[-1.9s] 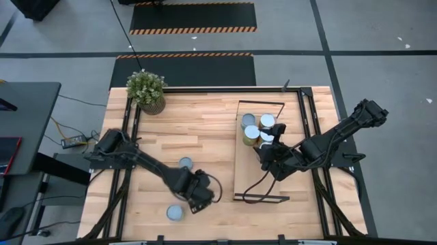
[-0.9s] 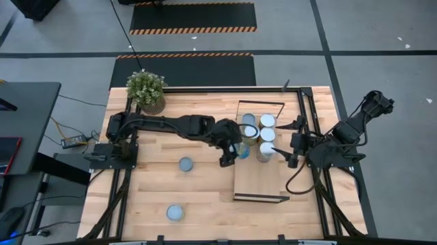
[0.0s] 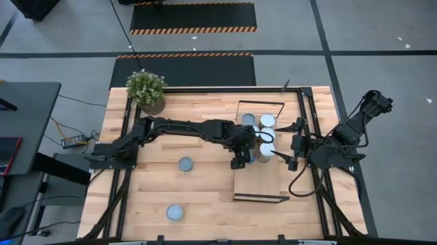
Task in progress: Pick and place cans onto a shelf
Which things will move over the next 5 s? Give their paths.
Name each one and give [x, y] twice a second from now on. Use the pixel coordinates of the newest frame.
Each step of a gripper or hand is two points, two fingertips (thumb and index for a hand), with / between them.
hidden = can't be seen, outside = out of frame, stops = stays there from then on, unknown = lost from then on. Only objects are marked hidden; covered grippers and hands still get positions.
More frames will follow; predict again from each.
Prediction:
short green-labelled can: [175, 212] [175, 212] [175, 212] [175, 212] [175, 212] [175, 212] [175, 212] hidden hidden hidden [232, 170]
robot's left gripper: [245, 145]/[246, 159] [247, 143]/[247, 160] [248, 140]/[247, 159] [224, 146]/[224, 165] [205, 166]/[205, 185] [165, 193]/[170, 213] [159, 213]/[167, 231] [172, 205]/[180, 221] [185, 196]/[190, 208] [207, 163]/[210, 176] [227, 160]/[229, 174]
robot's right gripper: [271, 151]/[275, 131] [271, 151]/[275, 131] [271, 151]/[275, 131] [270, 152]/[274, 132] [268, 156]/[272, 136] [267, 157]/[270, 136] stops

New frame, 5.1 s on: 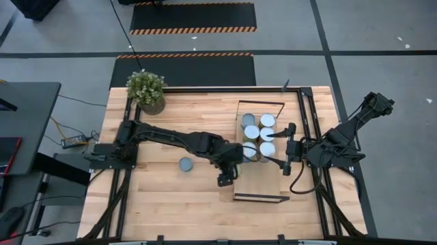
wooden shelf tray with black handles: [259, 152] [259, 152] [259, 153] [259, 153] [259, 154] [259, 154] [259, 154] [259, 154] [258, 158] [258, 161] [257, 166]
can with grey lid: [248, 122] [248, 122] [248, 122] [248, 123] [248, 123] [248, 123] [247, 123] [247, 123] [246, 126] [245, 129] [243, 133]
yellow-green can: [251, 135] [251, 135] [251, 135] [251, 136] [251, 136] [251, 136] [251, 136] [251, 136] [250, 139] [249, 142] [247, 147]
yellow can with silver lid: [266, 124] [266, 124] [266, 124] [266, 124] [266, 124] [266, 124] [266, 125] [266, 125] [265, 127] [264, 129] [262, 133]
yellow can with silver lid: [266, 137] [266, 137] [266, 137] [266, 138] [266, 138] [266, 138] [266, 138] [266, 138] [265, 141] [264, 143] [263, 147]
pale can with silver lid: [266, 152] [266, 152] [266, 152] [266, 152] [266, 152] [266, 152] [266, 153] [266, 153] [265, 156] [264, 158] [264, 163]
blue-labelled can: [248, 152] [248, 152] [248, 152] [248, 153] [248, 153] [248, 153] [248, 153] [248, 153] [247, 156] [247, 159] [245, 163]
short green-labelled can: [232, 170] hidden [246, 173] [246, 173] [246, 173] [247, 174] [247, 174] [247, 174] hidden hidden [248, 179]
robot's left gripper: [231, 163]/[233, 177] [240, 168]/[241, 182] [244, 170]/[244, 185] [246, 171]/[246, 185] [246, 170]/[246, 185] [246, 171]/[245, 186] [246, 170]/[245, 189] [243, 168]/[241, 187] [242, 162]/[241, 181] [249, 167]/[245, 187] [254, 167]/[250, 186]

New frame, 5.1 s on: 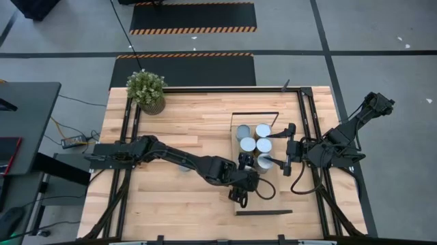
short teal can: [186, 164] hidden hidden [186, 164] hidden hidden hidden hidden [238, 195] [238, 199] [241, 200]
robot's left gripper: [254, 167]/[250, 186] [239, 165]/[234, 185] [207, 157]/[208, 176] [183, 164]/[180, 182] [174, 157]/[175, 174] [184, 157]/[187, 172] [190, 164]/[192, 175] [226, 187]/[226, 201] [238, 188]/[234, 202] [241, 192]/[235, 206] [241, 190]/[237, 205]

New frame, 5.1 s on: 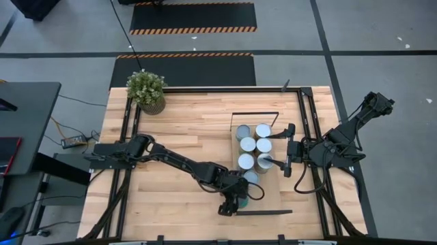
robot's left gripper: [241, 193]/[238, 207] [242, 194]/[239, 209] [242, 193]/[238, 211] [242, 191]/[238, 209] [245, 191]/[240, 209] [237, 186]/[232, 205] [232, 180]/[227, 198] [238, 178]/[235, 197] [239, 177]/[235, 196] [230, 169]/[228, 188] [230, 166]/[229, 186]
robot's right gripper: [264, 158]/[266, 138] [264, 158]/[266, 138] [264, 158]/[266, 138] [264, 158]/[266, 138] [264, 158]/[266, 138] [264, 158]/[266, 138] [264, 162]/[265, 141] [264, 162]/[265, 141] [264, 169]/[263, 148] [264, 184]/[258, 167] [262, 181]/[256, 168]

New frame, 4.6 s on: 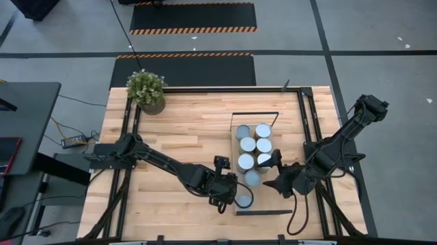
robot's left gripper: [230, 168]/[228, 187] [230, 166]/[229, 186] [230, 165]/[229, 185] [229, 167]/[227, 188] [222, 165]/[222, 185] [213, 151]/[215, 172] [200, 137]/[204, 157] [184, 125]/[190, 143] [165, 113]/[173, 128] [153, 109]/[162, 123] [152, 107]/[161, 122]
robot's right gripper: [263, 183]/[258, 166] [261, 180]/[255, 168] [254, 180]/[249, 169] [266, 182]/[265, 166] [275, 178]/[276, 159] [279, 174]/[277, 154] [286, 168]/[282, 147] [288, 157]/[286, 136] [285, 147]/[287, 127] [283, 140]/[286, 122] [278, 135]/[280, 122]

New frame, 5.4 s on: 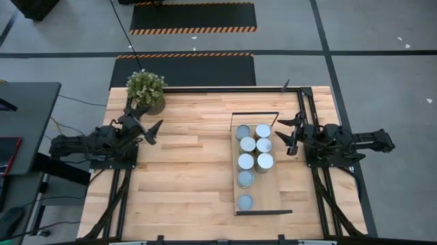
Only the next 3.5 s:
human hand: outside outside outside outside outside outside [0, 230]/[10, 223] [0, 218]/[8, 211]
robot's left gripper: [152, 106]/[163, 120] [153, 107]/[165, 120] [166, 121]/[172, 139] stops
robot's right gripper: [275, 131]/[277, 121] [272, 134]/[274, 126] [278, 116]/[283, 110] stops

